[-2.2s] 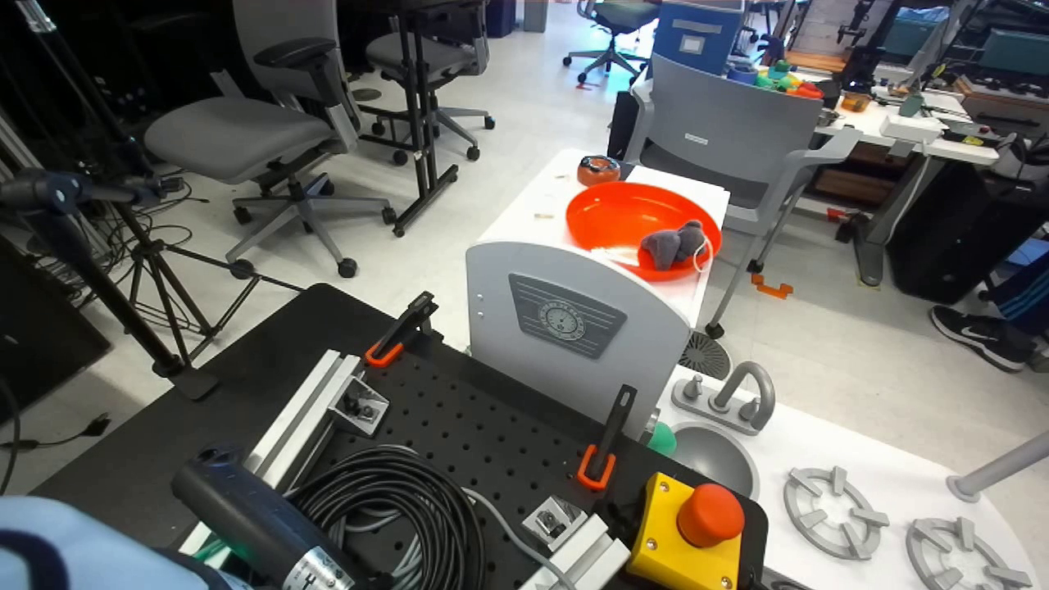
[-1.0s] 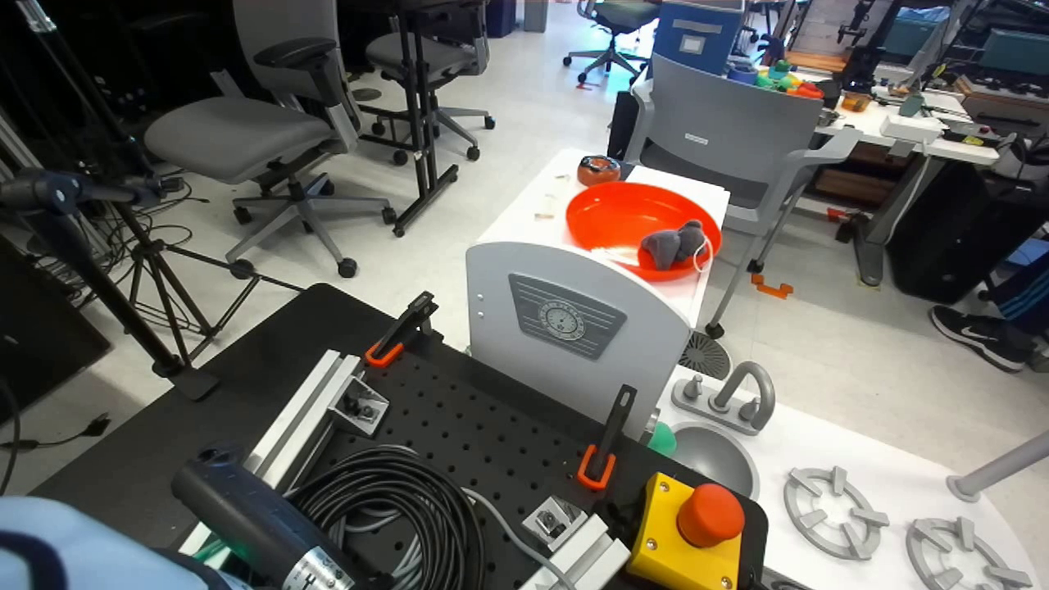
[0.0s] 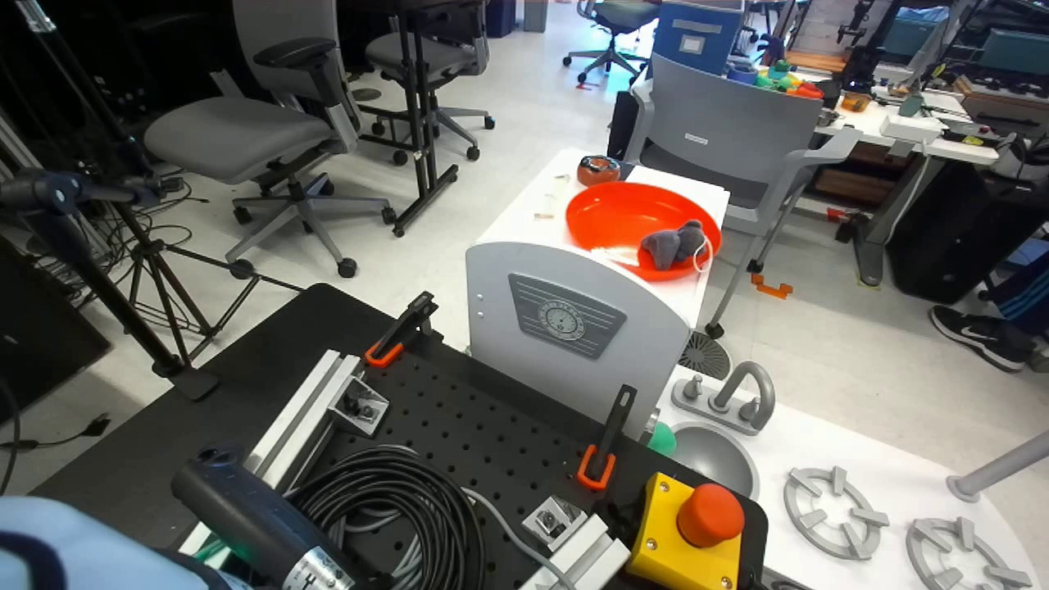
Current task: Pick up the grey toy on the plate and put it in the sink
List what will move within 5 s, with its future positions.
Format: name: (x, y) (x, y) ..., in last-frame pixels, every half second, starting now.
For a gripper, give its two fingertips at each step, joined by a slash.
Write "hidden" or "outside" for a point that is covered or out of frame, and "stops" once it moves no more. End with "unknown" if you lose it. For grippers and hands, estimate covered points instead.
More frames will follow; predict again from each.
gripper: outside outside outside outside outside outside outside (839, 24)/outside (823, 52)/(724, 25) (769, 82)/(680, 56) (771, 79)/(683, 54)

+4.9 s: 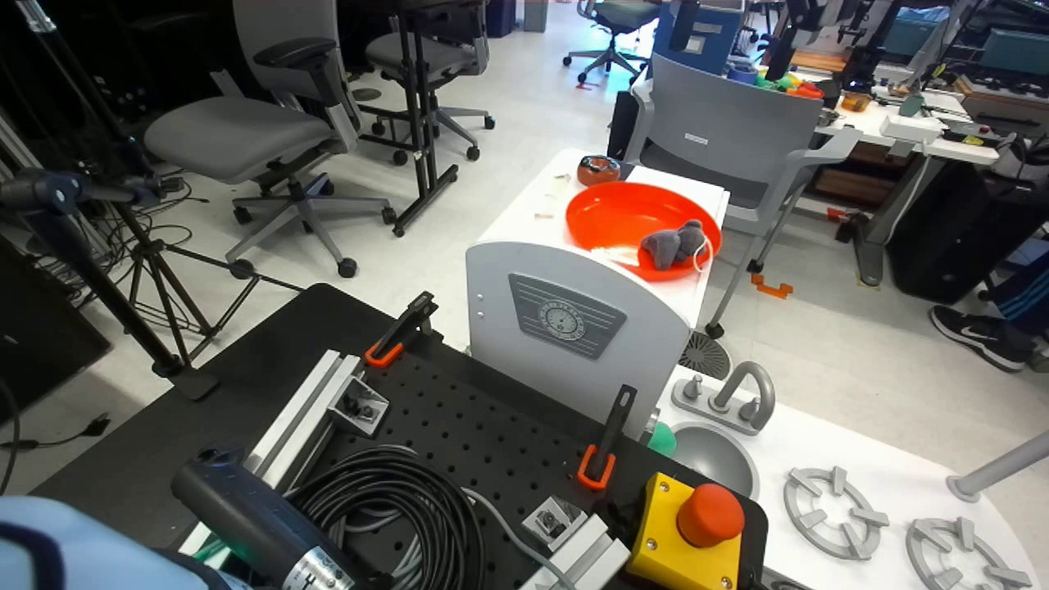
gripper: (771, 80)/(682, 54) (790, 64)/(705, 39) (812, 68)/(724, 49) (805, 101)/(715, 90) (763, 114)/(678, 102) (757, 115)/(672, 102) (739, 124)/(656, 105) (750, 129)/(664, 109) (757, 132)/(670, 111) stops

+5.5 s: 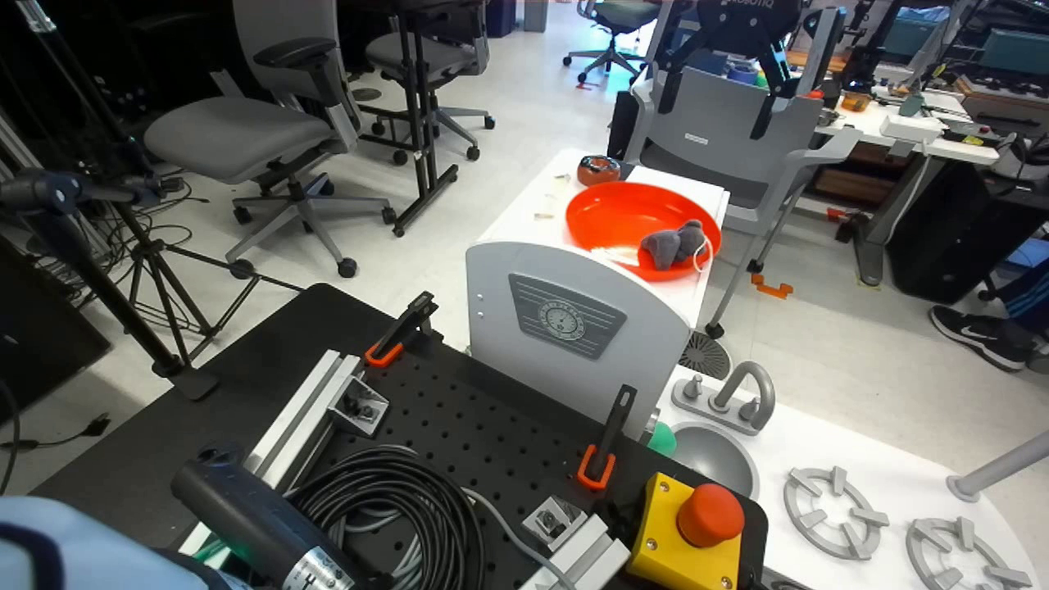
gripper: (753, 138)/(669, 116) (750, 137)/(669, 115) (741, 141)/(665, 119) (732, 163)/(660, 144) (738, 171)/(664, 154) (732, 180)/(658, 164) (731, 181)/(658, 165) (733, 187)/(661, 170) (734, 199)/(661, 180) stops

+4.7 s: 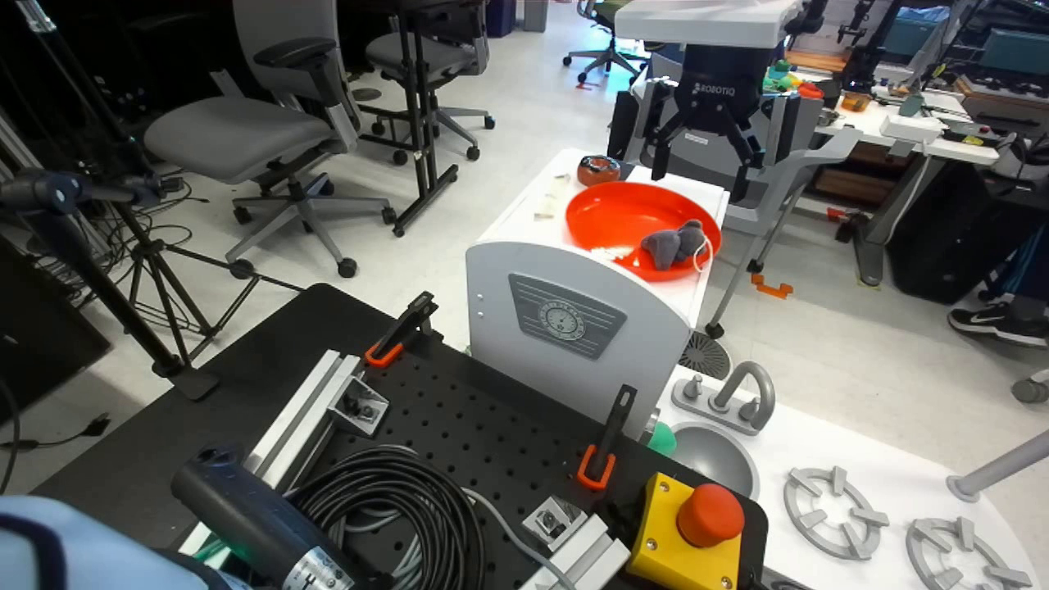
gripper: (734, 200)/(661, 182) (732, 202)/(660, 183) (731, 202)/(659, 183) (710, 201)/(645, 176) (704, 198)/(643, 170) (715, 202)/(653, 174) (725, 206)/(658, 180) (731, 207)/(662, 183) (731, 210)/(662, 187) (721, 224)/(654, 201) (717, 230)/(652, 206)

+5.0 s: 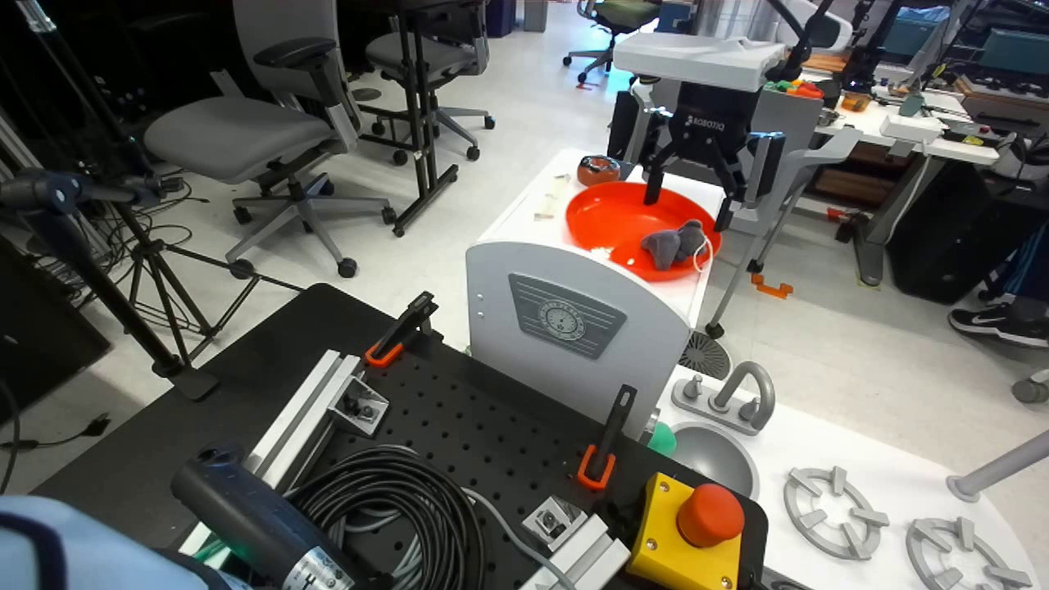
grey plush toy: (674, 244) (663, 244) (652, 244) stops
gripper: (717, 230)/(652, 206) (696, 231)/(665, 220) (680, 227)/(680, 226) (692, 230)/(669, 221) (714, 227)/(655, 205) stops

